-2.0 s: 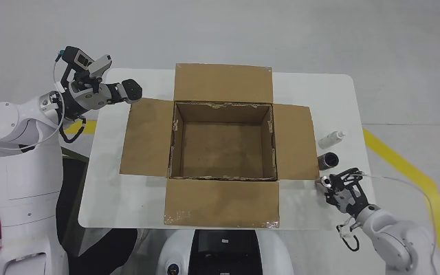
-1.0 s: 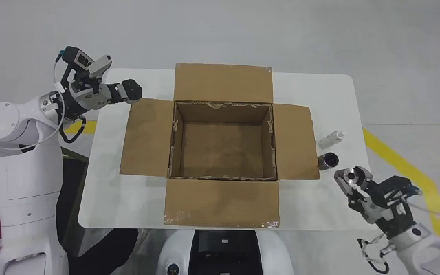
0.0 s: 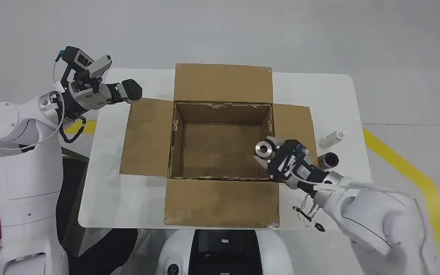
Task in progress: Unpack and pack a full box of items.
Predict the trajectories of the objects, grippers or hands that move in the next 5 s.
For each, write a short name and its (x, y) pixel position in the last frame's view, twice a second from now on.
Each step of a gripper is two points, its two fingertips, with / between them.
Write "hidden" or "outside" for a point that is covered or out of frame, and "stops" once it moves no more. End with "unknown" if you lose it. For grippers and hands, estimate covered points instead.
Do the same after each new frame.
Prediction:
small metal cylinder: (263, 149) (235, 150) (208, 151) (204, 153) (209, 148) (209, 148) (208, 151) (213, 157) (216, 160) stops
robot's right gripper: (253, 155)/(263, 142) (212, 159)/(220, 145) (192, 156)/(199, 143) (190, 154)/(197, 142) (198, 150)/(205, 140) (199, 151)/(206, 141) (192, 152)/(204, 138) (190, 156)/(203, 137) (211, 170)/(224, 147) (245, 173)/(261, 149) (294, 169)/(314, 149)

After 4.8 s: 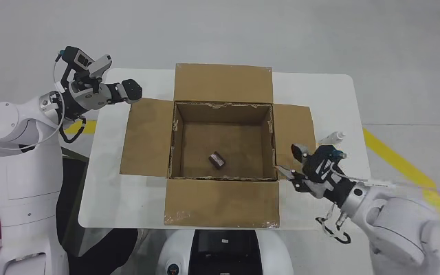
robot's right gripper: (273, 169)/(290, 148) (317, 168)/(338, 153) (330, 168)/(355, 153) (321, 167)/(351, 152) (314, 171)/(348, 154) (309, 172)/(343, 155) (308, 169)/(344, 155) (308, 169)/(344, 156) (308, 169)/(344, 156) (315, 164)/(331, 158) (317, 163)/(330, 158)

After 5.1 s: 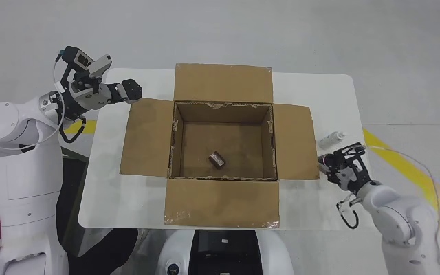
black cylindrical can: (327, 162) (341, 166) (349, 162) (328, 151) (294, 143) (272, 143) (250, 143) (232, 142) (224, 143) (221, 146) (221, 146)
robot's right gripper: (318, 163)/(332, 158) (333, 168)/(349, 162) (343, 165)/(361, 158) (319, 155)/(335, 143) (279, 151)/(293, 136) (251, 150)/(263, 133) (233, 145)/(244, 129) (219, 143)/(228, 129) (212, 148)/(220, 135) (211, 150)/(220, 138) (204, 162)/(227, 128)

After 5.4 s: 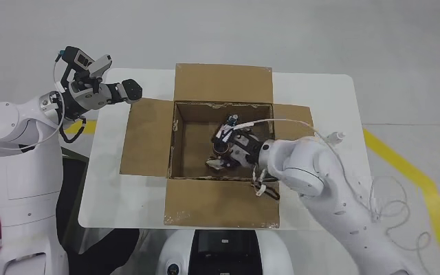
white bottle: (331, 140) hidden hidden hidden (331, 140) (331, 140) (331, 140) (331, 140) (336, 137) (346, 134) (356, 129)
robot's right gripper: (207, 165)/(231, 125) (247, 140)/(280, 106) (289, 133)/(324, 110) (317, 129)/(354, 114) (323, 126)/(361, 115) (320, 129)/(358, 119) (321, 132)/(355, 126) (319, 136)/(352, 131) (321, 136)/(336, 133) (336, 132)/(345, 129) (351, 126)/(363, 123)

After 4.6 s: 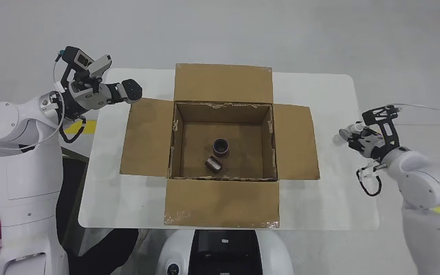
white bottle: (348, 133) (358, 128) (334, 120) (298, 121) (259, 132) (249, 135) stops
robot's right gripper: (340, 130)/(351, 127) (349, 124)/(361, 121) (330, 115)/(343, 108) (287, 121)/(298, 111) (247, 132)/(256, 121) (234, 140)/(242, 131) (237, 136)/(245, 129) (226, 146)/(253, 121) (226, 152)/(257, 117) (263, 150)/(272, 119) (334, 127)/(312, 116)

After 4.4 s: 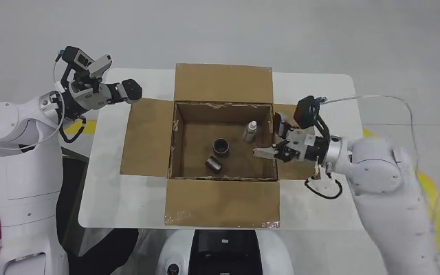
robot's right gripper: (253, 154)/(268, 120) (320, 131)/(303, 116) (354, 124)/(334, 125) (331, 135)/(314, 140) (329, 144)/(307, 142) (333, 160)/(301, 140) (285, 181)/(266, 155) (260, 188)/(254, 161) (291, 167)/(279, 140) (322, 148)/(306, 132) (322, 148)/(306, 132)

